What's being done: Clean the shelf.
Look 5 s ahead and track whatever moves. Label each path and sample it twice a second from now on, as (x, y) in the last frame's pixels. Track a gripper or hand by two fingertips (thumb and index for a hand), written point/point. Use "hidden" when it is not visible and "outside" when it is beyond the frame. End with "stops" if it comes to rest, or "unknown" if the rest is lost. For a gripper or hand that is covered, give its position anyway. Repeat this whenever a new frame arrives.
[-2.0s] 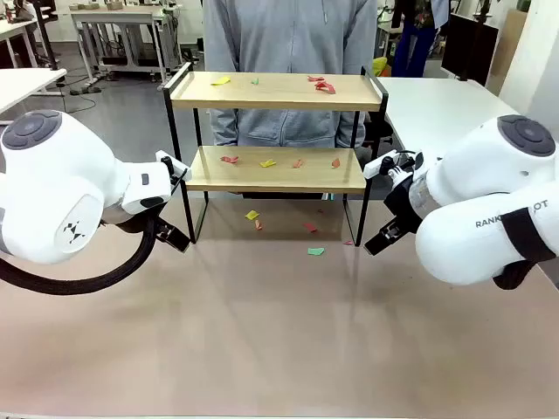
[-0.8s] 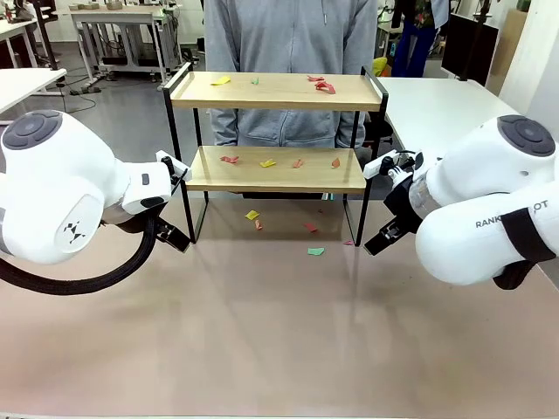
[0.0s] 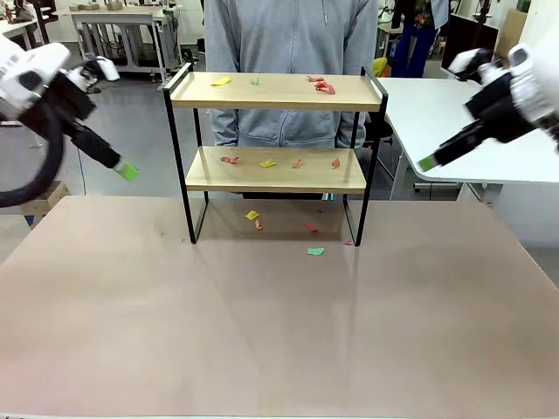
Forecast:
robot's left gripper: (138, 179)/(125, 166) (114, 176)/(126, 164) (119, 177)/(131, 164) (117, 167)/(129, 155) (102, 164)/(120, 150) (96, 168)/(112, 150) (98, 165)/(111, 145) stops
robot's right gripper: (440, 154)/(417, 168) (458, 151)/(458, 169) (457, 150)/(457, 168) (456, 155)/(461, 171) (459, 147)/(466, 161) (453, 154)/(459, 169) (455, 153)/(460, 168) (459, 143)/(463, 158) stops

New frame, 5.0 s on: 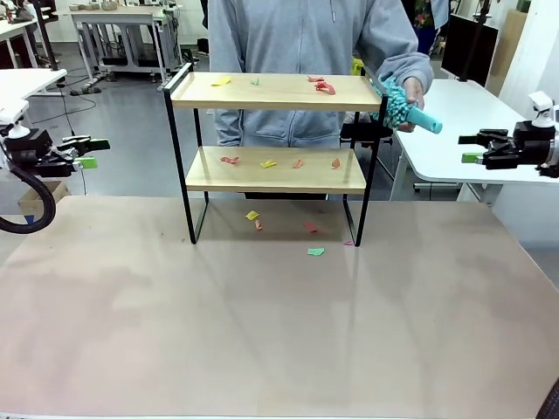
teal microfiber duster: (401, 107) (404, 114) (411, 116) (407, 116) stops
hand on the right: (411, 102)/(402, 128) (416, 113)/(404, 138) (422, 114)/(410, 141) (418, 115)/(405, 141) stops
robot's right gripper: (460, 143)/(464, 158) (460, 143)/(464, 158) (460, 143)/(464, 158) (476, 123)/(476, 138) (497, 73)/(487, 80) (489, 82)/(464, 89) (495, 79)/(471, 85) (487, 82)/(452, 88) (466, 117)/(427, 120) (448, 135)/(411, 139) (435, 146)/(413, 148)

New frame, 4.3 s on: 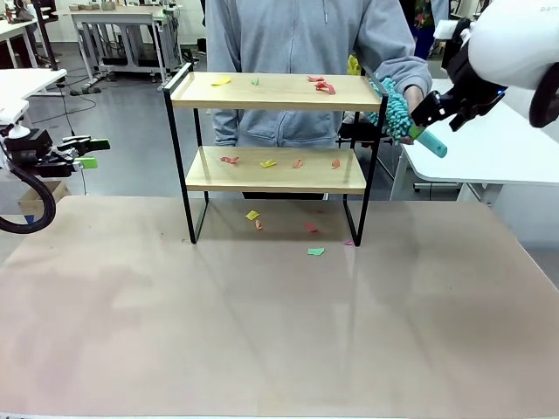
teal microfiber duster: (404, 116) (404, 116) (405, 116) (406, 116) (406, 120) (405, 124) (404, 125) (415, 127) (435, 131) (454, 134) (491, 180)
hand on the right: (413, 115)/(403, 141) (414, 115)/(403, 141) (414, 114)/(404, 140) (415, 113)/(404, 140) (414, 109)/(409, 143) (409, 63)/(419, 80) (359, 111)/(368, 120) outside outside outside outside
robot's right gripper: (453, 129)/(415, 133) (444, 141)/(409, 145) (438, 148)/(412, 151) (434, 145)/(425, 146) (437, 146)/(432, 147) (436, 147)/(431, 148) (436, 147)/(431, 148) (436, 147)/(431, 148) (436, 148)/(431, 148) (500, 145)/(495, 146) outside

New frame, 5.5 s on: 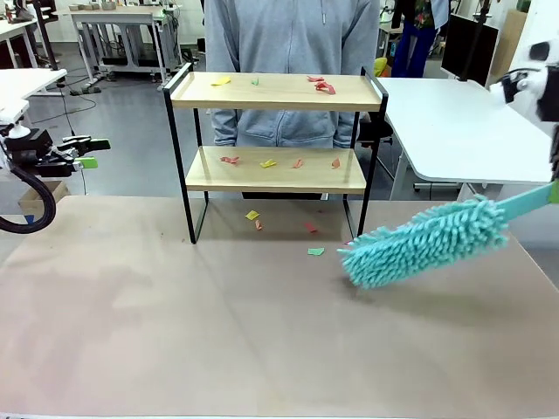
teal microfiber duster: (450, 234) (440, 245) (429, 257) (421, 266) (421, 266) (421, 266) (404, 262) (361, 252) (319, 242) (307, 239) (298, 239)
hand on the left: outside outside outside (248, 187)/(241, 197) (255, 195)/(249, 208) (256, 195)/(249, 208) (257, 195)/(250, 208) outside outside outside outside
robot's right gripper: outside (525, 220)/(529, 223) (524, 221)/(529, 224) (524, 221)/(528, 224) (524, 221)/(528, 224) (524, 221)/(528, 224) (524, 221)/(528, 224) (493, 223)/(496, 226) (405, 234)/(403, 238) (380, 239)/(376, 242) (379, 240)/(376, 243)

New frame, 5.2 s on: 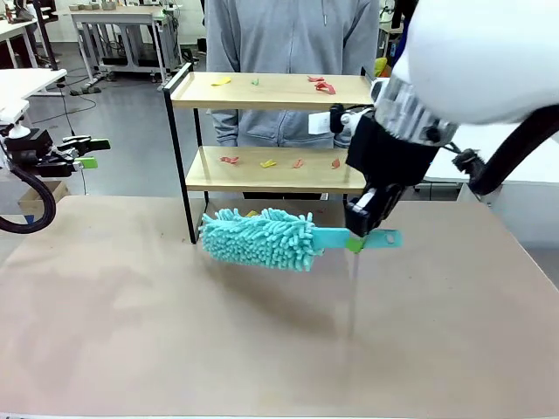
teal microfiber duster: (292, 239) (273, 246) (278, 242) (251, 239) (243, 237) (236, 235) (229, 232) (225, 228) (221, 224) stops
robot's right gripper: (363, 244)/(359, 247) (330, 260)/(324, 263) (333, 257)/(327, 260) (286, 271)/(278, 272) (260, 273)/(253, 273) (255, 274)/(248, 274) (247, 277)/(239, 278) (230, 269)/(223, 268) (218, 263)/(211, 262) (217, 261)/(211, 261) (212, 261)/(206, 260)

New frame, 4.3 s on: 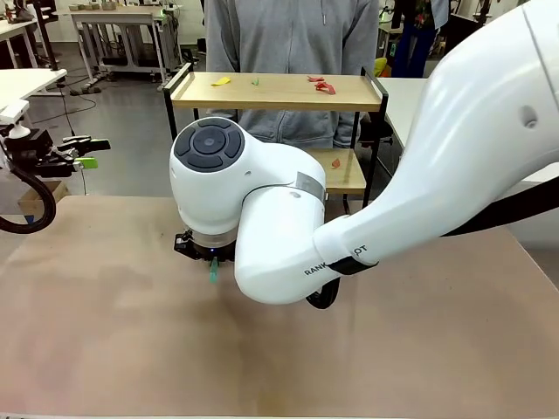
teal microfiber duster: (218, 222) (218, 223) (217, 224) (217, 224) (223, 223) (245, 218) (273, 217) (301, 217) (332, 216) (341, 212) (330, 211)
robot's right gripper: (218, 263)/(211, 262) (213, 259)/(206, 258) (214, 265)/(208, 264) (214, 267)/(208, 266) (220, 265)/(214, 265) (245, 259)/(239, 258) (273, 258)/(267, 257) (306, 259)/(300, 258) (342, 259)/(336, 258) (354, 252)/(348, 252) (344, 242)/(338, 242)

